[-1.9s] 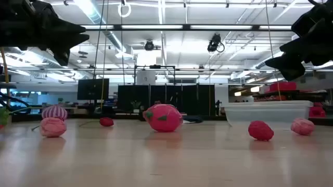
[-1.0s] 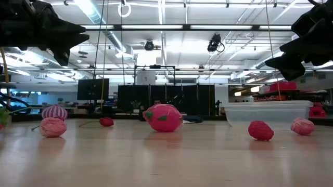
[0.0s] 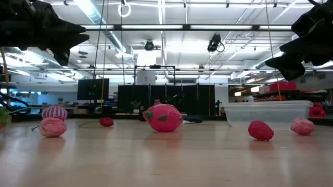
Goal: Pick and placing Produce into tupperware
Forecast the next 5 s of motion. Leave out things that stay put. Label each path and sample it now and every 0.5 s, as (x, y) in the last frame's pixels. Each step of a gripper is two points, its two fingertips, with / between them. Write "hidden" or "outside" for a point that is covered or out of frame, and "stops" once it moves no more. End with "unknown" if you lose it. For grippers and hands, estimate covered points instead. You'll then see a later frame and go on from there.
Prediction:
red radish with stem: (106, 122) (106, 122) (106, 122) (106, 122) (106, 122) (106, 122) (106, 122) (106, 122) (106, 122) (124, 107) (203, 24)
robot's left gripper: (89, 39)/(86, 32) (89, 37)/(86, 31) (86, 60)/(83, 56) (87, 58)/(84, 54) (91, 26)/(90, 21) (71, 58)/(70, 54) (74, 90)/(73, 88) (92, 113)/(93, 113) (91, 126)/(92, 128) (119, 105)/(119, 105) (201, 32)/(201, 32)
robot's right gripper: (280, 51)/(266, 65) (280, 51)/(266, 65) (280, 51)/(266, 65) (280, 52)/(266, 65) (280, 52)/(266, 65) (272, 52)/(262, 64) (273, 53)/(260, 59) (270, 40)/(258, 47) (270, 43)/(258, 45) (270, 43)/(258, 45) (261, 48)/(255, 45)

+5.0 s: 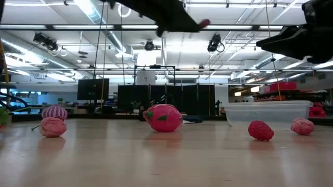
red radish with stem: (203, 24) (248, 77) (252, 99) (251, 108) (250, 118) (249, 122) stops
dark purple fruit: hidden hidden hidden hidden hidden hidden hidden hidden hidden (181, 121) (199, 78)
robot's left gripper: (201, 32)/(201, 32) (247, 83)/(247, 83) (245, 102)/(245, 102) (242, 105)/(245, 105) (212, 39)/(215, 37) outside outside stops
robot's right gripper: (261, 48)/(255, 45) (260, 49)/(255, 46) (261, 50)/(255, 47) (262, 49)/(256, 49) (263, 49)/(256, 50) (249, 47)/(245, 49) (208, 61)/(205, 61) (176, 108)/(172, 105) (170, 129)/(168, 125) (171, 131)/(170, 129) (180, 84)/(180, 84)

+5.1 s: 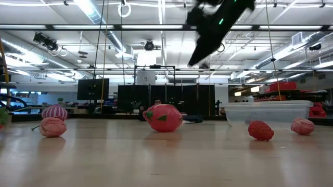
dark purple fruit: (204, 67) (259, 83) (267, 99) (263, 103) (276, 123) stops
small red fruit: hidden hidden hidden hidden hidden hidden hidden hidden hidden (235, 78) (277, 98)
robot's right gripper: (190, 66)/(190, 66) (240, 87)/(240, 87) (250, 107)/(250, 107) (247, 107)/(247, 107) (236, 100)/(237, 100) (195, 70)/(196, 72) (170, 117)/(175, 115) (167, 127)/(171, 125) (173, 123)/(174, 122) (219, 85)/(219, 86) (273, 106)/(274, 106)

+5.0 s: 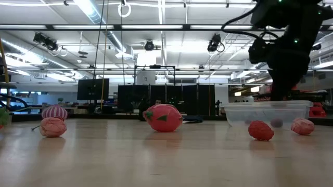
small red fruit: (280, 99) (293, 120) stops
pink radish: (302, 127) (302, 127) (302, 127) (303, 127) (305, 127) (310, 127) (273, 94) (277, 95) (274, 113) (271, 122) (271, 122)
robot's right gripper: (273, 107)/(274, 107) (262, 92)/(261, 94) (332, 71)/(305, 80) (331, 127)/(297, 121) (321, 135)/(289, 127) (317, 139)/(294, 132) (274, 104)/(266, 101) (271, 88)/(268, 87) (277, 114)/(271, 110) (247, 56)/(238, 64) (277, 117)/(249, 113)

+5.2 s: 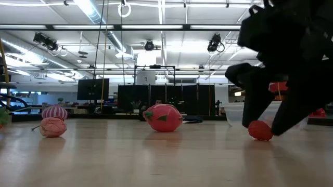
pink radish: (271, 122) hidden hidden (271, 122) (271, 122) (277, 121) stops
bumpy red lychee: (261, 130) (258, 130) (253, 111) (245, 64) (272, 98) (261, 119) stops
robot's left gripper: outside outside outside outside outside outside (145, 0)/outside (92, 38)/(93, 38) (66, 47)/(68, 48) (75, 55)/(77, 55) (72, 71)/(79, 71)
robot's right gripper: (276, 134)/(247, 128) (274, 143)/(249, 138) (258, 136)/(245, 133) (245, 70)/(242, 69) (270, 105)/(268, 103) (262, 114)/(258, 111) (219, 54)/(221, 59) stops

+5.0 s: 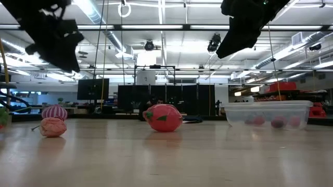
purple striped onion: (55, 114) (50, 114) (27, 113) (26, 113) (24, 113) stops
red radish with stem: (56, 122) (56, 122) (56, 122) (56, 122) (56, 122) (56, 122) (56, 122) (56, 122) (57, 123) (82, 107) (117, 82)
robot's left gripper: (72, 71)/(79, 71) (66, 96)/(77, 96) (57, 104)/(69, 105) (53, 108)/(63, 110) (47, 112)/(51, 115) (85, 104)/(90, 100) (66, 120)/(70, 115) (57, 122)/(62, 115) (52, 124)/(55, 120) (75, 113)/(77, 110) (135, 65)/(136, 61)
robot's right gripper: (217, 55)/(218, 58) (217, 55)/(218, 58) (216, 55)/(218, 58) (215, 54)/(217, 57) (215, 54)/(216, 57) (212, 50)/(213, 54) (212, 50)/(213, 54) (212, 50)/(213, 54) (212, 50)/(213, 54) (213, 50)/(214, 53) (259, 60)/(259, 65)

